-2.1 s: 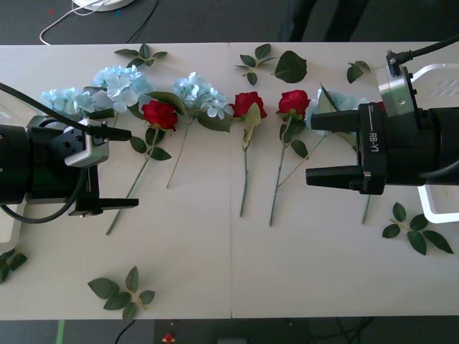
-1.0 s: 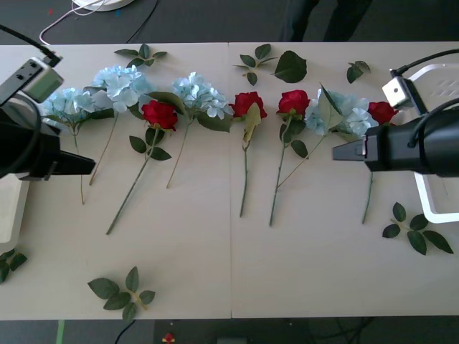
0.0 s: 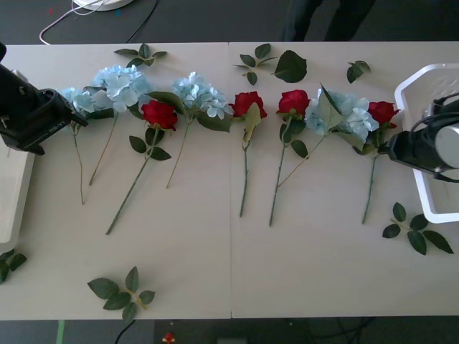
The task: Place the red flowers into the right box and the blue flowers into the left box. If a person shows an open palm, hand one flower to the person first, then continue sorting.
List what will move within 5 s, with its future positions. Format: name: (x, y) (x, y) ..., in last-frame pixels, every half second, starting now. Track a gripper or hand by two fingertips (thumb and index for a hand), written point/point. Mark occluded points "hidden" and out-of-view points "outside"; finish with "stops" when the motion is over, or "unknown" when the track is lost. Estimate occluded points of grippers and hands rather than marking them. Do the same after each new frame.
red rose: (377, 143) (377, 143) (376, 144) (378, 145) (378, 145) (388, 119) (419, 84) (442, 83) (445, 94) (437, 111) (437, 110)
blue hydrangea: (75, 120) (75, 120) (75, 120) (75, 120) (75, 120) (72, 113) (68, 66) (47, 34) (13, 44) hidden hidden
left gripper: (87, 123)/(43, 152) (92, 136)/(55, 166) (98, 146)/(62, 172) (101, 150)/(66, 174) (93, 153)/(74, 166) (81, 145)/(73, 150) (67, 104)/(61, 108) outside outside outside outside
right gripper: (379, 149)/(409, 147) (367, 146)/(401, 154) (358, 149)/(395, 159) (359, 151)/(387, 159) (368, 153)/(381, 157) (385, 137)/(392, 139) (421, 113)/(427, 115) (448, 112)/(453, 115) (454, 121)/(457, 125) outside (407, 123)/(435, 136)

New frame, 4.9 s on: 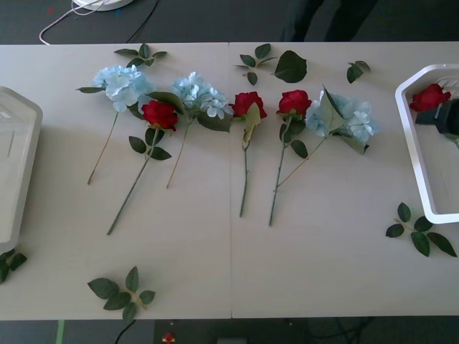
blue hydrangea: (338, 126) (338, 126) (338, 126) (338, 126) (338, 128) (337, 123) (338, 82) (357, 28) (331, 16) (325, 14) (323, 14)
right gripper: (416, 120)/(443, 129) (372, 138)/(404, 166) (329, 135)/(362, 158) (313, 132)/(344, 156) (318, 138)/(335, 152) (324, 138)/(330, 143) (327, 104)/(333, 108) (353, 57)/(358, 61) (326, 14)/(333, 16) (320, 6)/(326, 8) (313, 3)/(337, 13)
human hand: outside outside outside (189, 12)/(199, 51) (202, 14)/(215, 55) (216, 8)/(231, 53) (227, 3)/(237, 49) (259, 6)/(255, 47) (314, 9)/(301, 40) (339, 29)/(324, 37) (336, 27)/(320, 37)

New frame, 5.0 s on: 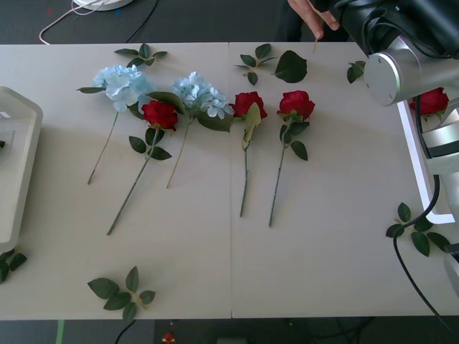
red rose: (292, 136) (292, 136) (292, 136) (292, 136) (292, 136) (293, 137) (318, 126) (356, 108) (419, 77) (440, 43) (372, 30)
left gripper: outside outside outside outside (34, 103)/(17, 103) (101, 121)/(65, 116) (130, 134)/(91, 127) (139, 142)/(98, 134) (144, 147)/(101, 138) stops
right gripper: (313, 3)/(337, 13) (302, 32)/(331, 44) (320, 101)/(347, 108) (300, 125)/(328, 134) (281, 133)/(309, 144) (280, 136)/(297, 143) (309, 125)/(316, 129) (349, 103)/(357, 106) (416, 70)/(423, 72) (443, 30)/(450, 32) (378, 9)/(385, 9)
human hand: (336, 27)/(320, 37) (327, 25)/(310, 31) outside outside outside outside outside outside (259, 19)/(266, 67) (269, 23)/(275, 72) (329, 21)/(326, 47)

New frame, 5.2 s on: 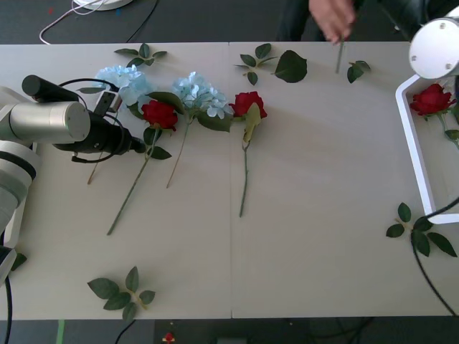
red rose: (248, 133) (248, 133) (248, 133) (248, 133) (248, 133) (248, 133) (248, 132) (248, 128) (248, 124) (257, 106) (280, 67)
blue hydrangea: (118, 102) (118, 102) (118, 102) (118, 102) (121, 103) (123, 100) (104, 87) (66, 68) (27, 48) (4, 36) (4, 36)
left gripper: (144, 148)/(102, 139) (144, 148)/(102, 139) (144, 148)/(102, 139) (141, 147)/(104, 139) (130, 144)/(110, 140) (117, 139)/(111, 138) (111, 135)/(105, 133) outside outside outside outside
right gripper: (351, 0)/(359, 0) (344, 0)/(362, 0) (335, 4)/(357, 9) (324, 43)/(348, 49) (298, 106)/(326, 113) (260, 135)/(287, 141) (241, 135)/(265, 141) (243, 131)/(259, 136) (244, 128)/(254, 131) (254, 106)/(261, 108) (278, 57)/(284, 59)
human hand: (353, 20)/(346, 37) (356, 14)/(347, 24) outside outside outside outside outside outside outside (159, 0)/(167, 19) (171, 0)/(179, 24)

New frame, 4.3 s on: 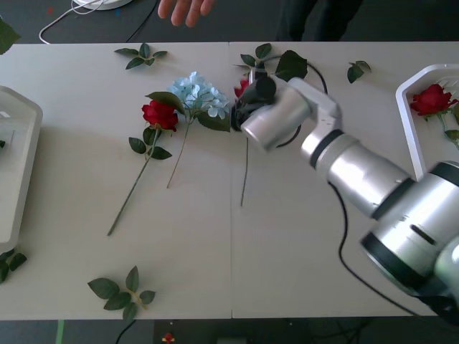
red rose: (248, 122) (271, 83) (294, 44) (299, 21) (298, 15) hidden hidden hidden hidden hidden hidden
right gripper: (245, 125)/(251, 128) (268, 77)/(275, 79) (292, 28)/(299, 30) (299, 3)/(305, 4) (296, 0)/(309, 0) (292, 0)/(318, 0) (297, 0)/(324, 3) (301, 8)/(322, 17) (310, 15)/(322, 32) (365, 26)/(366, 41) (423, 119)/(437, 81)
human hand: (154, 0)/(162, 16) (166, 0)/(174, 22) (178, 0)/(186, 27) (246, 9)/(244, 30) (298, 15)/(290, 25) outside outside outside outside outside outside

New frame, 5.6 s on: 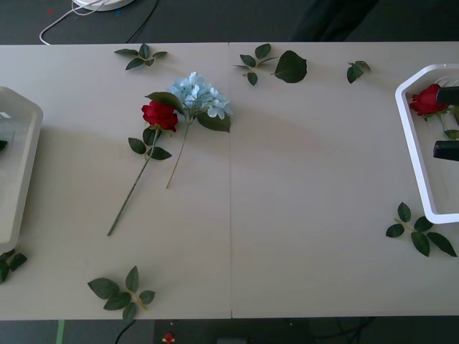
red rose: (149, 148) (149, 148) (149, 148) (149, 148) (142, 142) (124, 129) (107, 116) (113, 73) (171, 35) (232, 30) (290, 41)
left gripper: outside (57, 125)/(20, 123) (97, 144)/(61, 138) (136, 162)/(101, 153) (151, 167)/(121, 157) (131, 152)/(110, 145) (110, 136)/(100, 132) (118, 86)/(112, 83) (175, 24)/(171, 21) (237, 4)/(233, 1) (300, 9)/(296, 3)

